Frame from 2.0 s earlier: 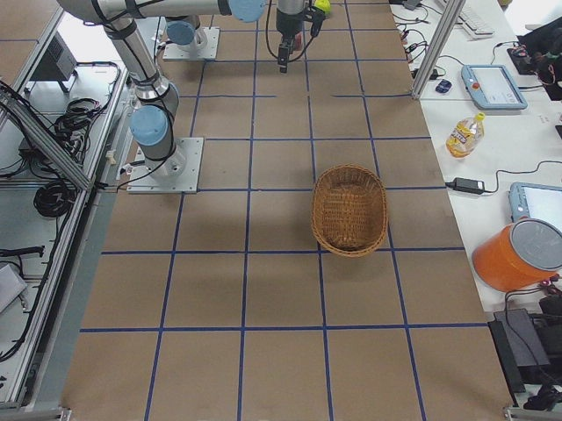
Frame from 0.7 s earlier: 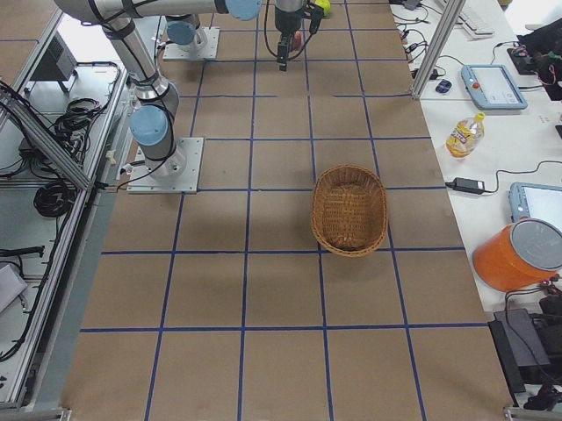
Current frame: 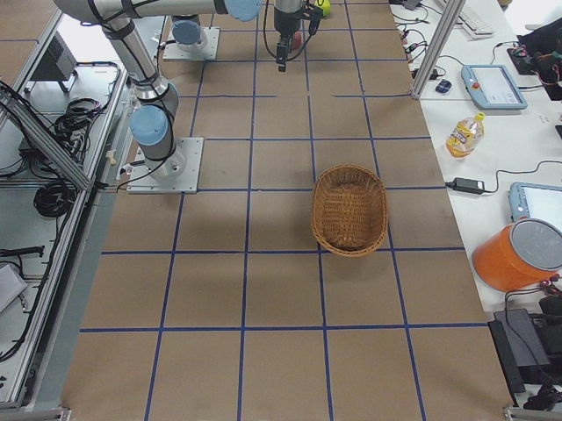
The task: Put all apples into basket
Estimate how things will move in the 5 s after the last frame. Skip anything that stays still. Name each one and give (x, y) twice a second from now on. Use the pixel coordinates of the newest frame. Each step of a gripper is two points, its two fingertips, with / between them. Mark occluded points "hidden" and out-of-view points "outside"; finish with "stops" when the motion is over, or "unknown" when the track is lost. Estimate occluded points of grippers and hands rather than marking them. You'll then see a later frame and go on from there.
red apple: (296, 41) (296, 41) (296, 41) (296, 41) (297, 47) (299, 61) (302, 80) (304, 86) (306, 90) stops
robot's left gripper: (291, 16)/(291, 26) (291, 25)/(292, 34) (291, 30)/(292, 38) (292, 34)/(293, 42) (299, 32)/(300, 39) (300, 50)/(303, 56) (299, 73)/(303, 81) (302, 82)/(306, 91) (311, 75)/(317, 84) (318, 28)/(323, 38) outside/(303, 8)
robot's right gripper: (288, 54)/(282, 71) (288, 53)/(283, 71) (288, 54)/(282, 71) (288, 53)/(282, 71) (288, 54)/(282, 71) (288, 54)/(282, 71) (290, 60)/(284, 77) (299, 73)/(292, 90) (307, 79)/(299, 97) (314, 82)/(308, 99) (315, 74)/(311, 90)

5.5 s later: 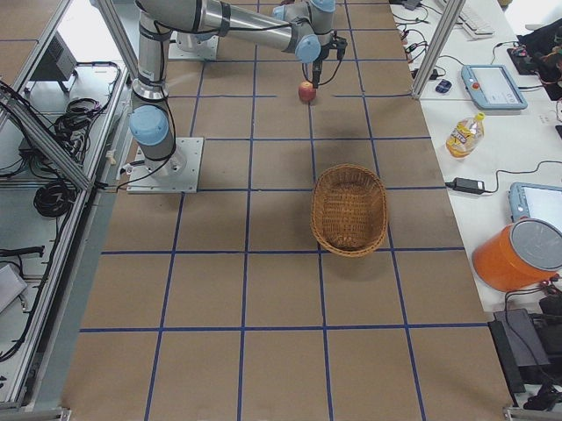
red apple: (306, 91) (306, 91) (306, 91) (308, 90) (314, 87) (321, 83) (330, 131) (340, 161) (349, 174) (358, 188) (364, 200)
dark purple-red apple: (287, 6) (287, 6) (287, 6) (287, 6) (287, 6) (287, 6) (287, 6) (294, 15) (306, 31) (319, 48) (325, 57)
robot's left gripper: outside/(290, 3) (285, 1)/(284, 8) (285, 3)/(285, 10) (286, 1)/(285, 8) (286, 1)/(286, 9) outside/(286, 7) outside/(287, 6) outside/(288, 6) (306, 2)/(303, 10) (320, 29)/(322, 38) (319, 63)/(324, 73)
robot's right gripper: (316, 72)/(314, 87) (312, 74)/(310, 90) (309, 77)/(307, 92) (309, 82)/(308, 96) (311, 81)/(309, 94) (323, 74)/(320, 88) (337, 116)/(337, 132) (339, 164)/(342, 182) (344, 175)/(348, 194) (348, 176)/(352, 195) (353, 174)/(357, 197)

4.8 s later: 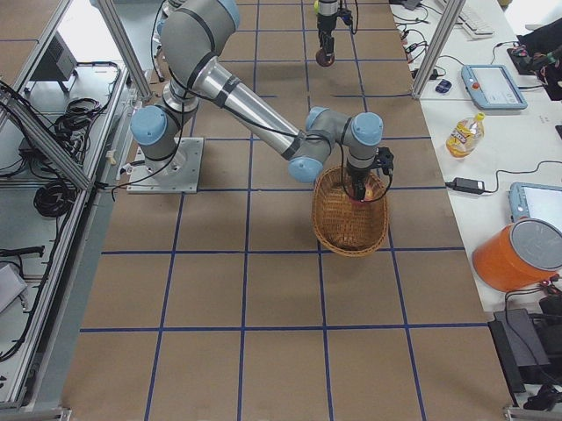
red apple: (363, 195) (365, 205) (367, 216) stops
dark purple-red apple: (325, 57) hidden hidden hidden (317, 91) stops
robot's left gripper: (322, 49)/(327, 59) (315, 73)/(319, 83) (311, 78)/(315, 89) (315, 64)/(321, 75) (324, 19)/(328, 29) outside/(320, 2) outside outside/(321, 2) outside/(322, 5) (321, 0)/(322, 9) (321, 3)/(321, 12)
robot's right gripper: (352, 176)/(356, 198) (350, 167)/(354, 189) (341, 142)/(345, 165) (337, 117)/(340, 139) (335, 96)/(335, 116) (337, 79)/(334, 97) (328, 74)/(323, 89) (323, 75)/(319, 90) (320, 76)/(320, 92) (318, 79)/(319, 94) (315, 84)/(317, 99)

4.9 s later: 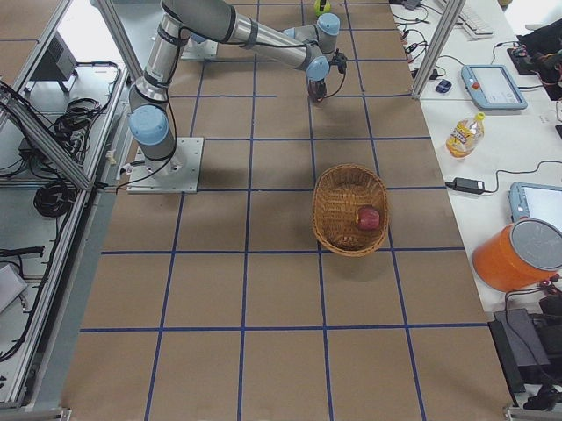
dark purple-red apple: (317, 91) (325, 97) (332, 102) (340, 107) (344, 154) (347, 194) (341, 203) (335, 212) stops
green apple: (322, 7) hidden hidden hidden hidden (320, 87) stops
robot's left gripper: (321, 2)/(321, 11) (321, 4)/(321, 12) (331, 2)/(331, 10) (335, 24)/(335, 33) (326, 54)/(327, 65) (317, 81)/(319, 91) (314, 81)/(316, 93) (316, 66)/(319, 78) (319, 12)/(322, 23) outside outside
robot's right gripper: (315, 84)/(317, 98) (316, 83)/(318, 97) (325, 74)/(327, 89) (340, 107)/(340, 125) (338, 158)/(341, 178) (344, 186)/(348, 206) (338, 201)/(343, 222) (337, 199)/(343, 222) (340, 152)/(344, 173) (340, 94)/(336, 112) (330, 75)/(324, 91)

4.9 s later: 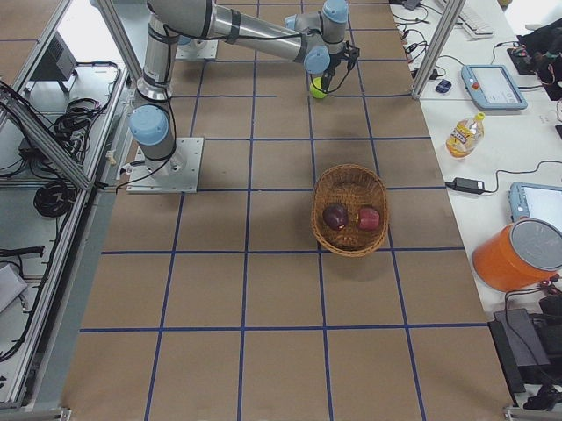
green apple: (320, 87) (320, 87) (320, 87) (320, 87) (327, 81) (337, 82) (350, 110) (351, 152) (353, 173) (347, 185) (335, 191)
robot's right gripper: (332, 77)/(326, 93) (327, 73)/(321, 88) (324, 76)/(319, 91) (322, 80)/(317, 94) (325, 77)/(321, 91) (338, 72)/(335, 86) (351, 104)/(352, 120) (349, 149)/(354, 168) (352, 170)/(356, 189) (354, 173)/(355, 194) (348, 142)/(348, 163)

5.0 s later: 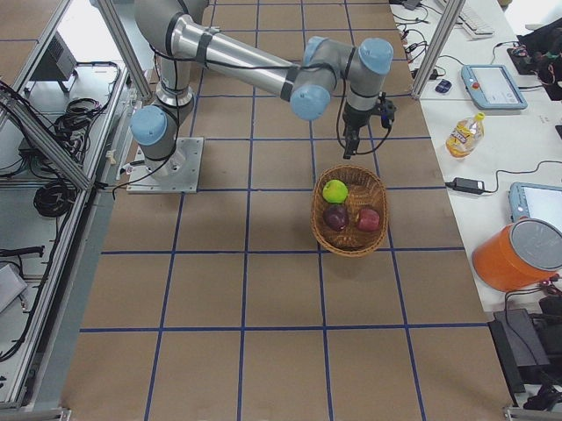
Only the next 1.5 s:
robot's right gripper: (346, 136)/(346, 157) (326, 75)/(325, 94) (305, 57)/(304, 74) (297, 58)/(296, 76)

